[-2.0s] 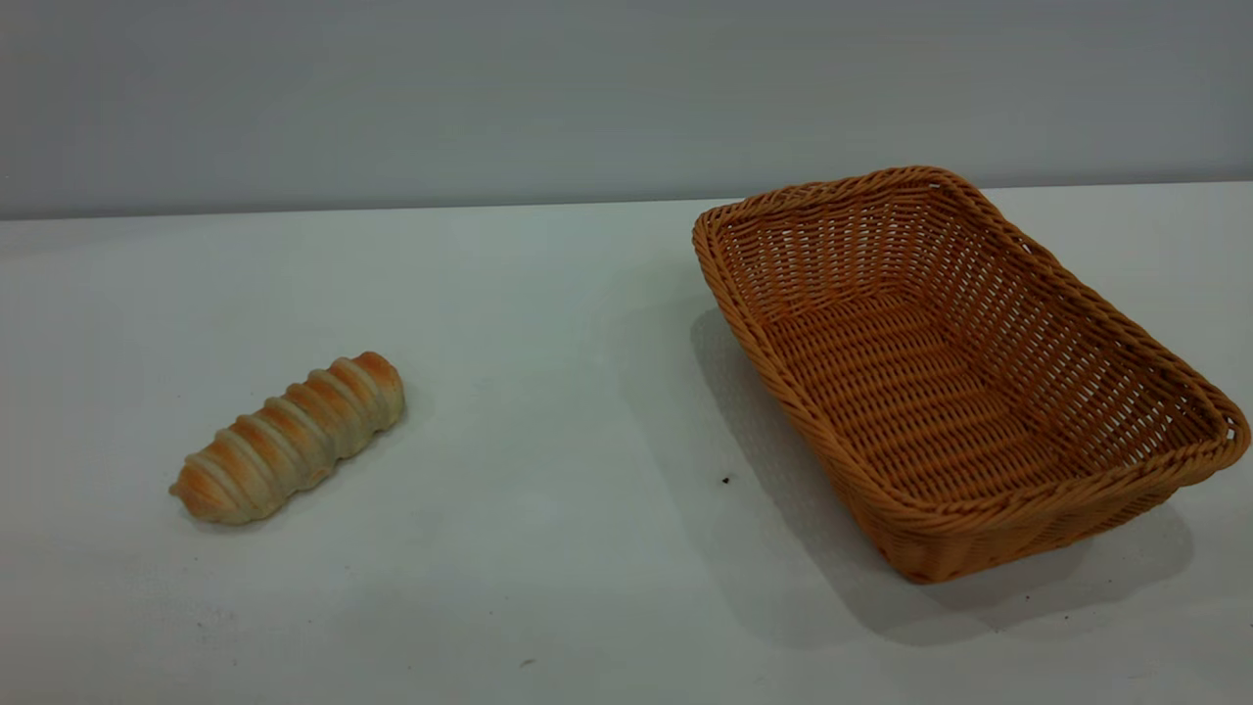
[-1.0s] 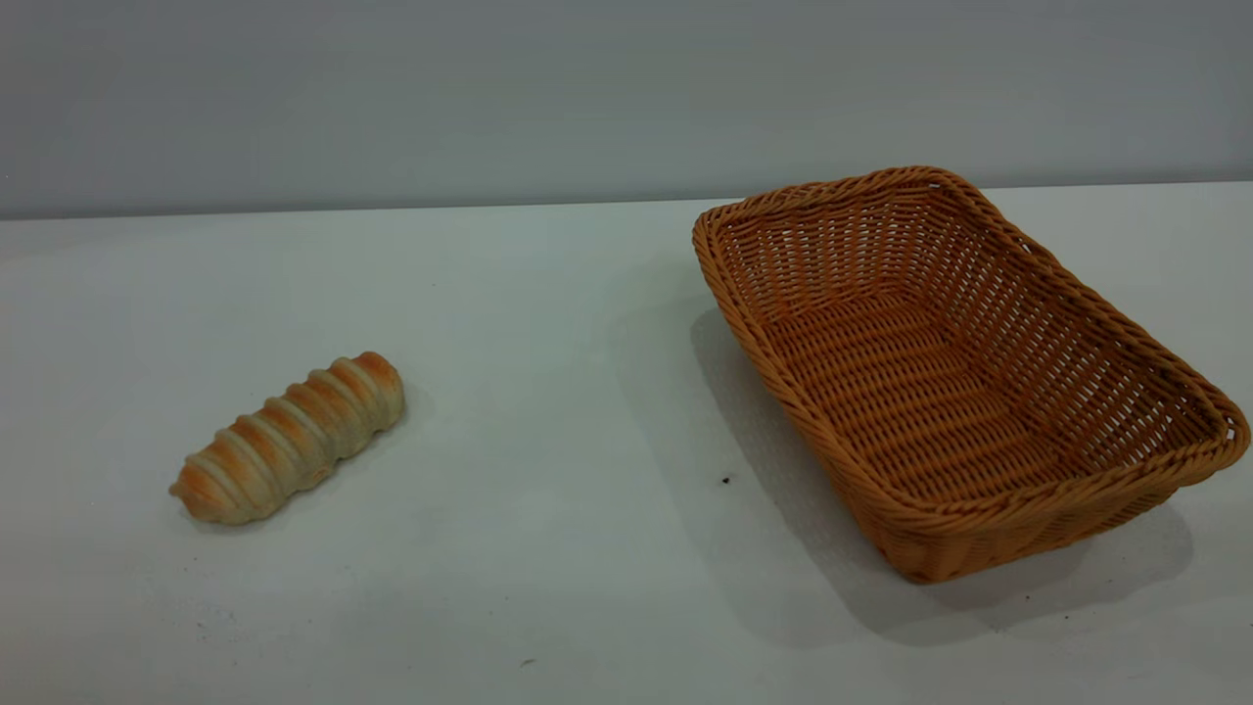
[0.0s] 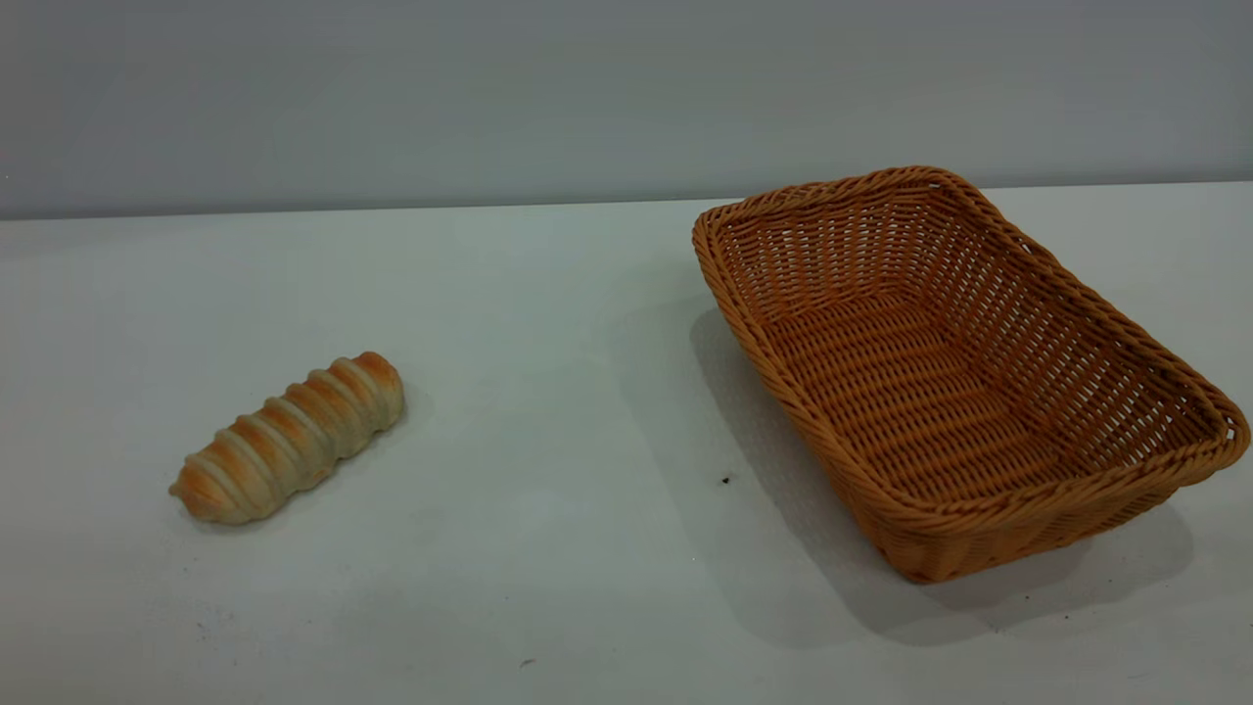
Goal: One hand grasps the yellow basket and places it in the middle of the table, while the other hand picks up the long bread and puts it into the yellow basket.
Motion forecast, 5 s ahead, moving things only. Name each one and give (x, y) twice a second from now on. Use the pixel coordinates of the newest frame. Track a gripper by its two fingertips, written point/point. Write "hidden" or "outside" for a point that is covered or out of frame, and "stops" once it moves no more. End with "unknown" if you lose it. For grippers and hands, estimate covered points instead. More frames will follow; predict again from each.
woven wicker basket: (959, 372) (959, 372) (959, 372) (959, 372) (959, 372) (959, 372) (959, 372) (959, 372) (959, 372) (928, 366) (877, 355)
robot's right gripper: outside outside (1206, 264)/outside (1196, 288)/outside outside (1193, 406)/outside (1148, 434)/(1209, 509) (1118, 444)/(1172, 518) (1032, 470)/(1084, 540) (1031, 503)/(1064, 549) (1038, 510)/(1051, 526)

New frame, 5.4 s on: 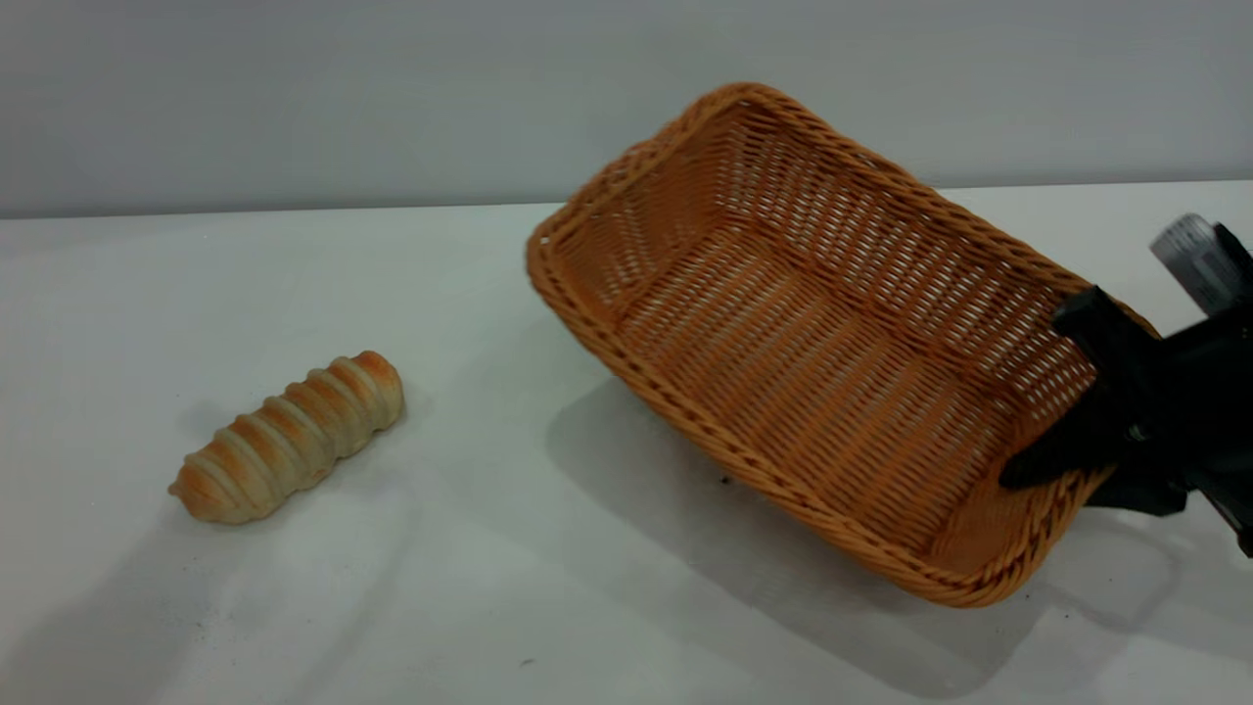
woven wicker basket: (836, 347) (815, 354) (736, 445) (634, 472) (580, 456) (572, 454) (567, 473) stops
robot's right gripper: (1014, 478)/(1026, 491) (1050, 432)/(1064, 440) (979, 426)/(993, 428) (863, 452)/(878, 456) (827, 458)/(841, 463) (812, 470)/(826, 475) (811, 490)/(826, 495) (783, 479)/(850, 501) (873, 296)/(943, 316) outside outside

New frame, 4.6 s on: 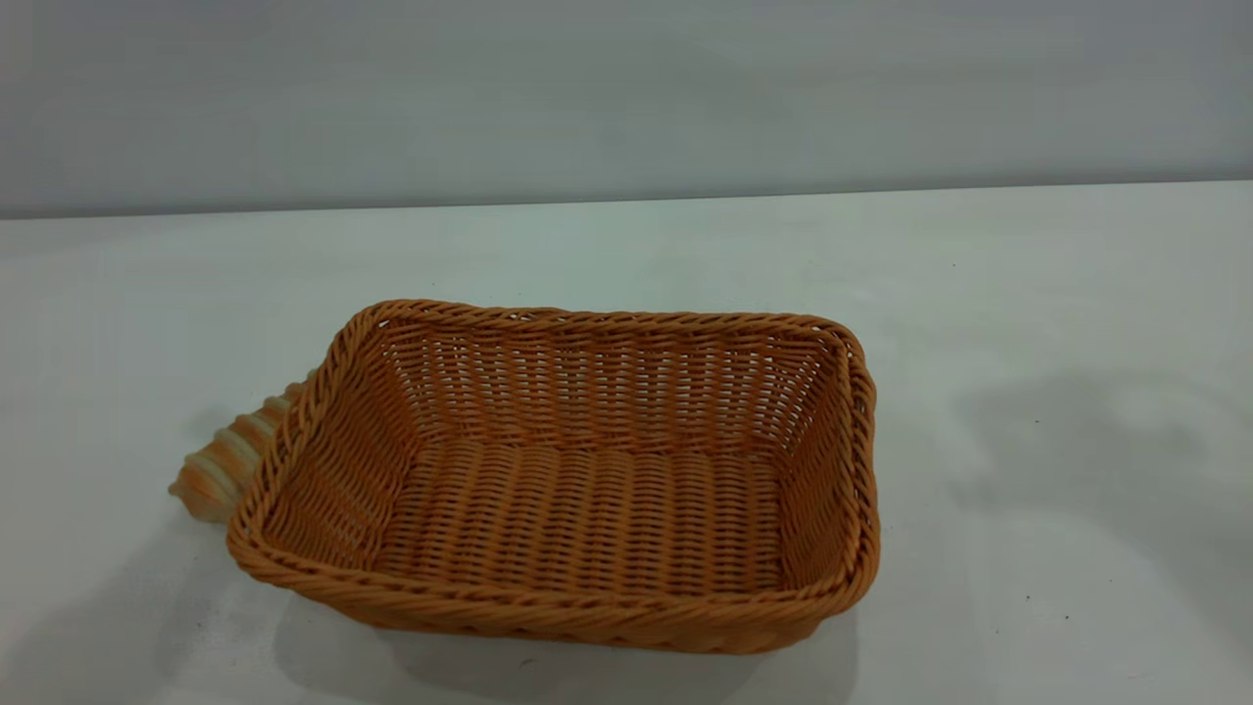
robot's left gripper: outside outside outside outside outside outside (140, 130)/(184, 143) (90, 286)/(138, 303) (137, 398)/(181, 419) (165, 425)/(206, 449) (208, 446)/(248, 469)

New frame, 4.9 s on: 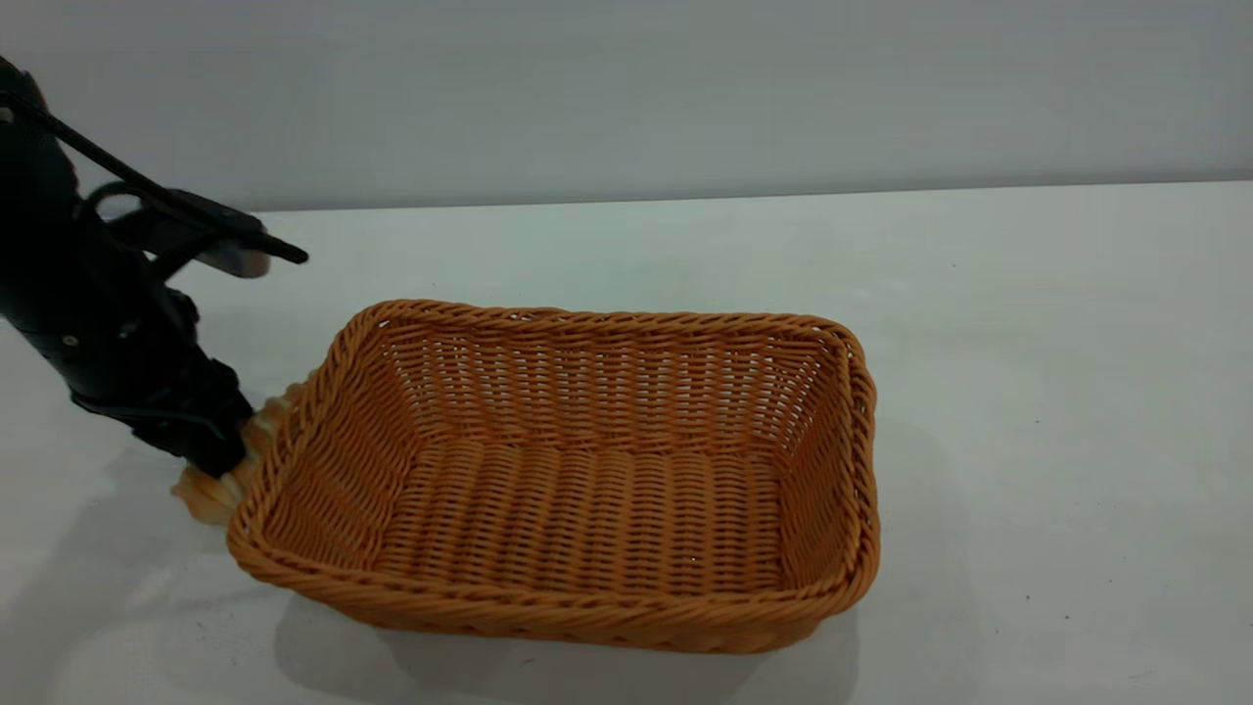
long striped bread: (292, 441) (309, 444) (298, 394) (352, 310) (406, 227) (496, 281) (521, 357) (544, 432) (527, 472) (519, 490) (519, 492)
robot's left gripper: (194, 441)/(235, 463) (243, 477)/(262, 489) (230, 413)/(234, 416) (82, 304)/(87, 307) (298, 210)/(302, 214) (478, 293)/(480, 297) (469, 421)/(470, 426) (461, 417)/(462, 421) (480, 380)/(485, 396) (475, 332)/(491, 367) outside

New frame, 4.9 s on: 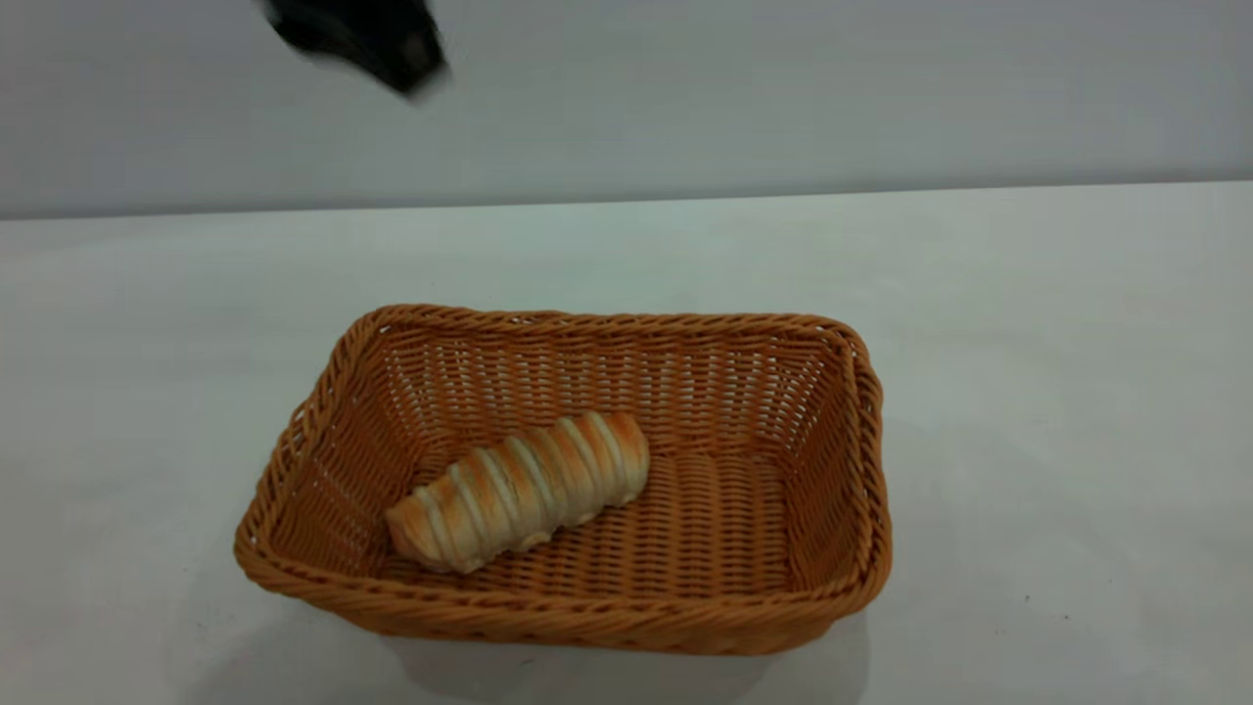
robot's left gripper: (372, 15)/(406, 50) outside outside outside outside outside outside outside stops

